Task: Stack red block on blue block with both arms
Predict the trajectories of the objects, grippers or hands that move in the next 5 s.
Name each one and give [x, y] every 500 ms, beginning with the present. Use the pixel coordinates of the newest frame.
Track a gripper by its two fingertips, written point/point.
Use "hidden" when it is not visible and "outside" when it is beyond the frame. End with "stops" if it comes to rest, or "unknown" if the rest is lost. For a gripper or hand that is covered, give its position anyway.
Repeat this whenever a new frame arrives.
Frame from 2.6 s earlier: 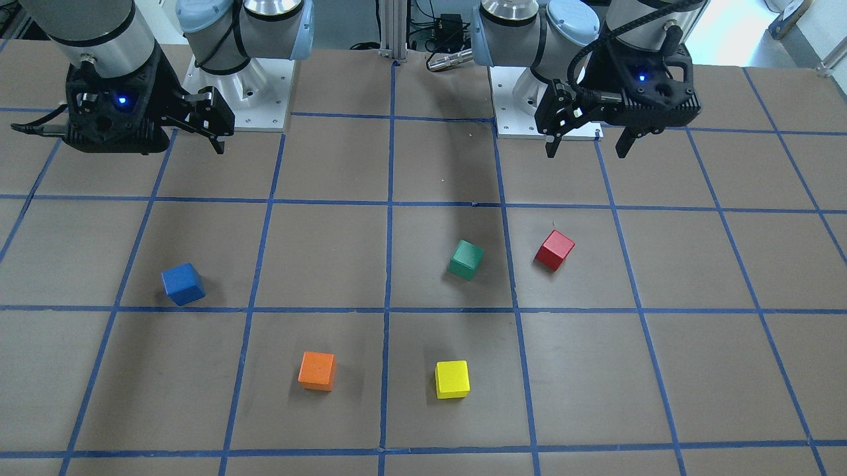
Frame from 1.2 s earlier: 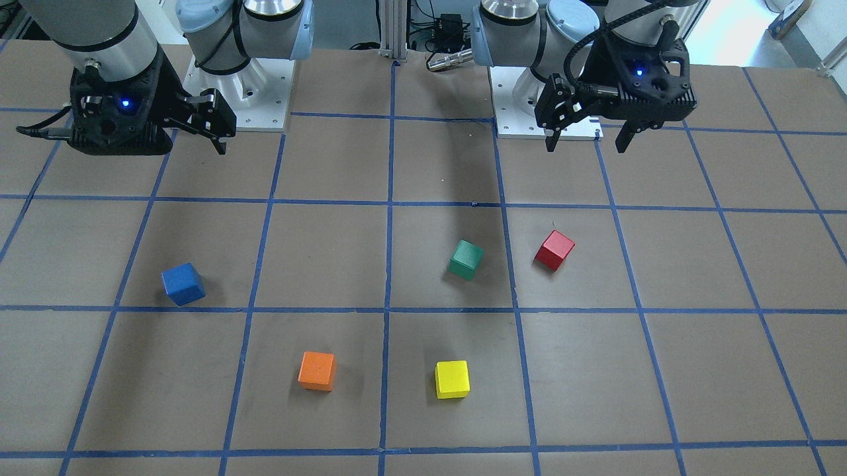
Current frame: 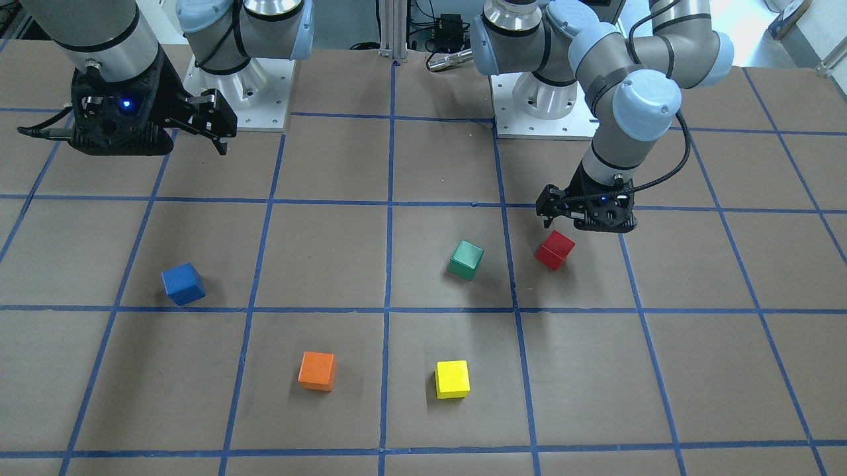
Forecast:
red block: [555, 250] [554, 252] [553, 253] [549, 258] [542, 265] [515, 274] [452, 286] [399, 298] [393, 306] [389, 312] [389, 312]
robot's left gripper: [594, 228]/[548, 225] [583, 242]/[539, 238] [578, 248]/[536, 244] [571, 253]/[546, 252] [571, 258]/[544, 257] [525, 270]/[496, 272] [439, 278]/[410, 284] [411, 291]/[383, 296] [415, 295]/[367, 300] [485, 272]/[430, 274] [582, 205]/[519, 204]
robot's right gripper: [223, 151]/[155, 151] [223, 151]/[155, 151] [221, 152]/[154, 152] [221, 152]/[154, 152] [221, 151]/[154, 152] [221, 152]/[153, 152] [207, 154]/[139, 153] [196, 161]/[129, 159] [199, 189]/[133, 188] [220, 212]/[155, 214] [294, 257]/[232, 266]

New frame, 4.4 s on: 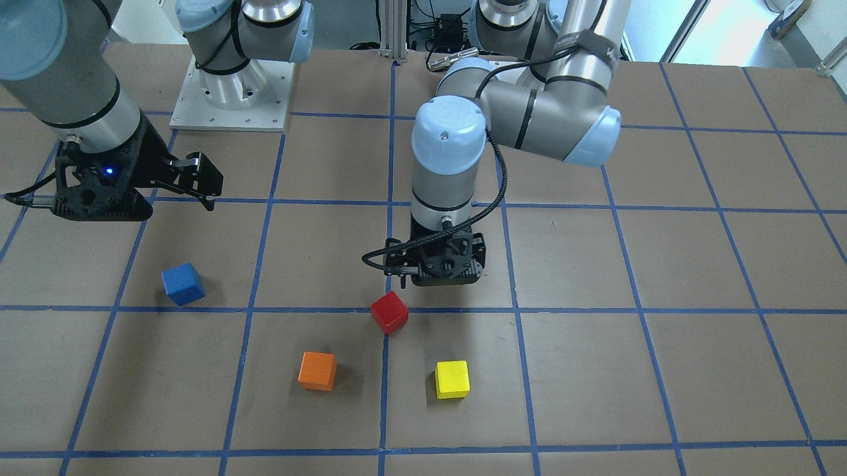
red block: [389, 312] [389, 312] [389, 312] [389, 312] [389, 314] [389, 315] [388, 315] [388, 315] [327, 293] [236, 264] [191, 259]
robot's left gripper: [459, 281]/[406, 284] [565, 225]/[505, 224] [599, 164]/[534, 163] [605, 169]/[539, 167] [605, 165]/[538, 164] [596, 160]/[529, 158] [590, 160]/[525, 157] [600, 152]/[534, 150] stops
robot's right gripper: [211, 205]/[146, 206] [271, 249]/[208, 257] [352, 266]/[295, 282] [390, 274]/[340, 295] [399, 288]/[353, 312] [405, 293]/[363, 317] [406, 298]/[365, 322] [399, 304]/[374, 318] [365, 284]/[336, 297] [250, 253]/[215, 261] [191, 237]/[158, 247]

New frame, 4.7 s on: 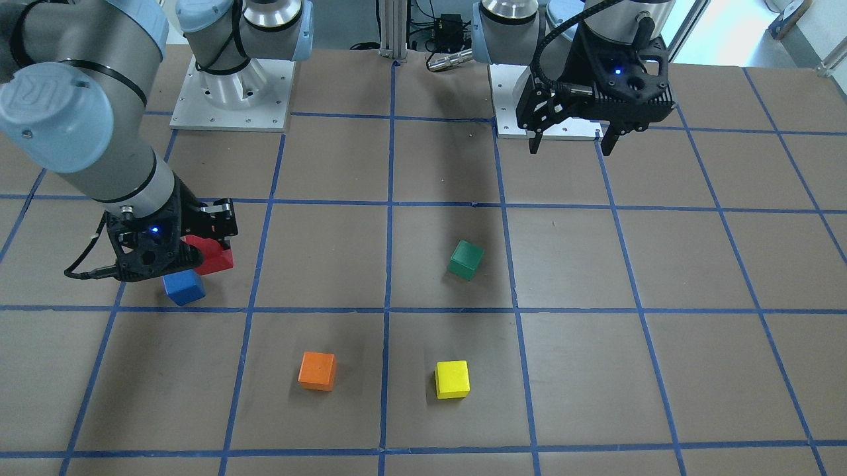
red block: [209, 255] [184, 261] [158, 266] [160, 269] [165, 271] stops
robot's right gripper: [228, 245]/[193, 253] [183, 238]/[150, 248] [170, 256]/[138, 268] [175, 259]/[144, 271] [177, 260]/[147, 272] [181, 262]/[151, 275] [182, 264]/[153, 277] [184, 264]/[153, 277] [189, 258]/[138, 279] [172, 242]/[115, 257] [176, 201]/[113, 203]

